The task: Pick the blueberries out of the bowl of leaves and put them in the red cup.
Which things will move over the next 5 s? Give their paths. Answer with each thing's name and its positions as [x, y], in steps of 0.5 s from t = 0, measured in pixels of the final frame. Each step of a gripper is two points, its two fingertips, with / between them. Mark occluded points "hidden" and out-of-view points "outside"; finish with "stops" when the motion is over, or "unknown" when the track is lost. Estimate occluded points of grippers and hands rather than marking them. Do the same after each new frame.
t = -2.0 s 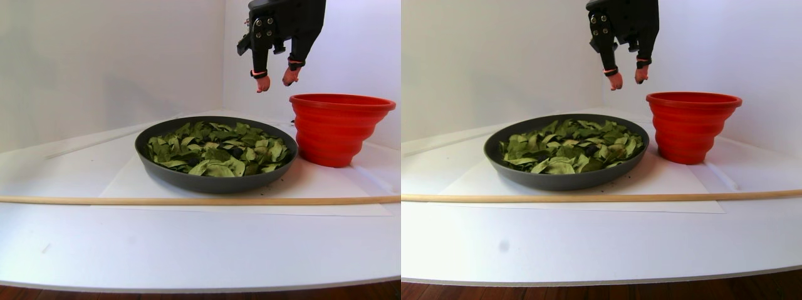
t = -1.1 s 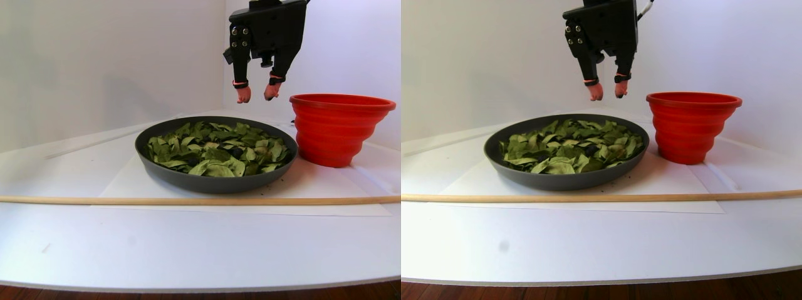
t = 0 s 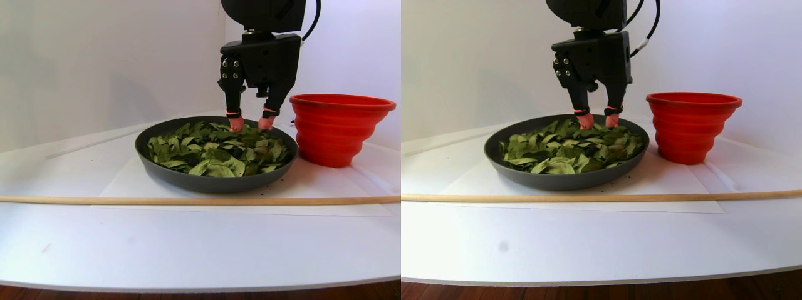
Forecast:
black gripper with pink fingertips: [237, 131]/[263, 130] [231, 136]/[258, 134] [231, 139]/[256, 139] [230, 144]/[254, 145] [229, 149]/[253, 151] [229, 151]/[252, 153] [228, 153]/[251, 156] [228, 154]/[251, 156] [229, 154]/[253, 155] stops

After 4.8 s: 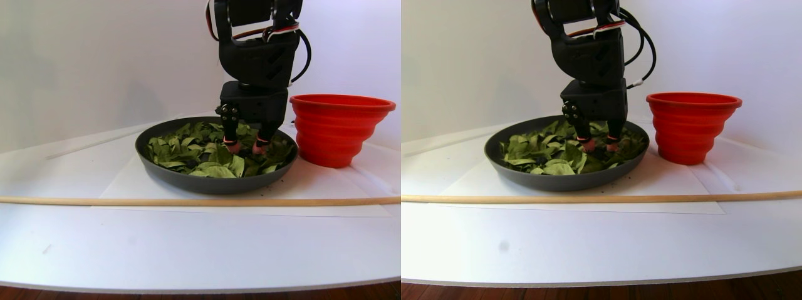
blueberry: hidden hidden hidden hidden [247, 152] [246, 152] [245, 148] [244, 144] [243, 138] [244, 119] [248, 101]
black gripper with pink fingertips: [234, 152]/[257, 154] [236, 152]/[258, 154] [236, 152]/[258, 154] [236, 152]/[258, 154] [236, 152]/[256, 154] [237, 152]/[253, 152] [236, 149]/[253, 148] [235, 145]/[252, 144] [234, 139]/[252, 136] [235, 121]/[253, 118] [239, 103]/[256, 99]

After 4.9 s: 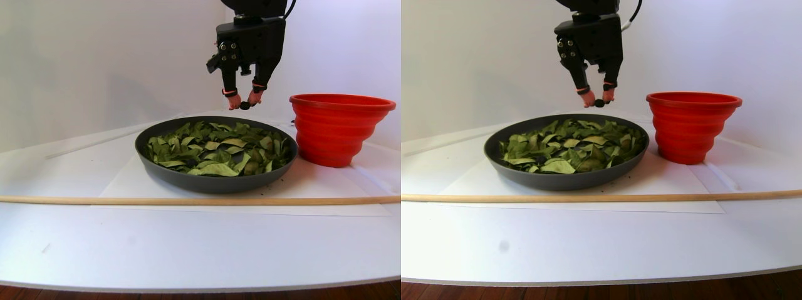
blueberry: [244, 105] [262, 87] [289, 80] [309, 70] [320, 72] hidden hidden hidden hidden hidden hidden
black gripper with pink fingertips: [236, 106]/[253, 103] [253, 90]/[270, 84] [279, 84]/[297, 76] [299, 73]/[317, 65] [309, 77]/[329, 68] [307, 82]/[334, 71] [277, 85]/[303, 77] [246, 86]/[271, 80] [225, 90]/[248, 86] [213, 93]/[236, 90] [208, 98]/[229, 96]

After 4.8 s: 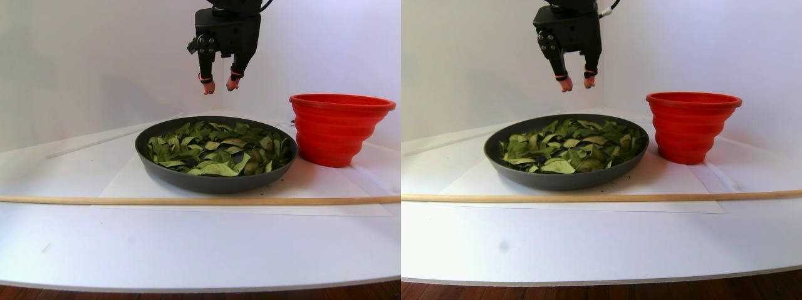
black gripper with pink fingertips: [209, 92]/[231, 90] [205, 107]/[227, 105] [205, 122]/[226, 119] [203, 133]/[224, 129] [199, 135]/[222, 131] [197, 137]/[218, 134] [197, 139]/[218, 135] stops

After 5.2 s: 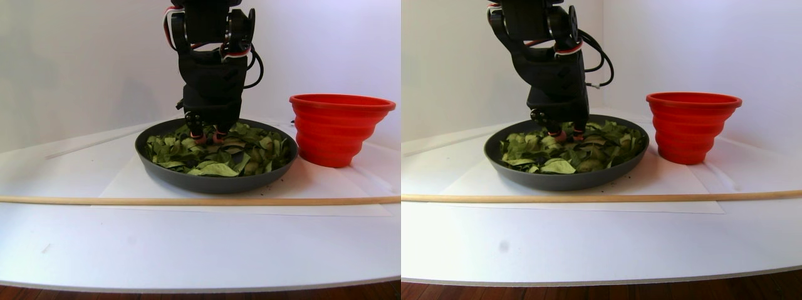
blueberry: hidden [211, 137] [218, 126] [227, 111] [241, 98] [255, 85] [276, 79] [299, 74] [322, 70] hidden hidden
black gripper with pink fingertips: [199, 144]/[218, 141] [202, 140]/[218, 136] [209, 129]/[226, 125] [218, 114]/[234, 110] [232, 101]/[249, 96] [246, 89]/[263, 83] [267, 83]/[284, 76] [289, 80]/[308, 72] [311, 76]/[331, 67] [295, 78]/[318, 69] [279, 80]/[305, 71]

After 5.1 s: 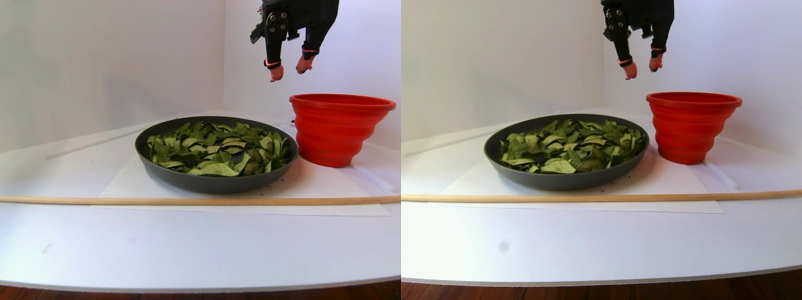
black gripper with pink fingertips: [276, 80]/[302, 71] [250, 82]/[272, 76] [231, 85]/[251, 81] [219, 92]/[238, 89] [213, 106]/[233, 104] [212, 118]/[230, 116] [210, 123]/[228, 120] [207, 129]/[226, 126] stops

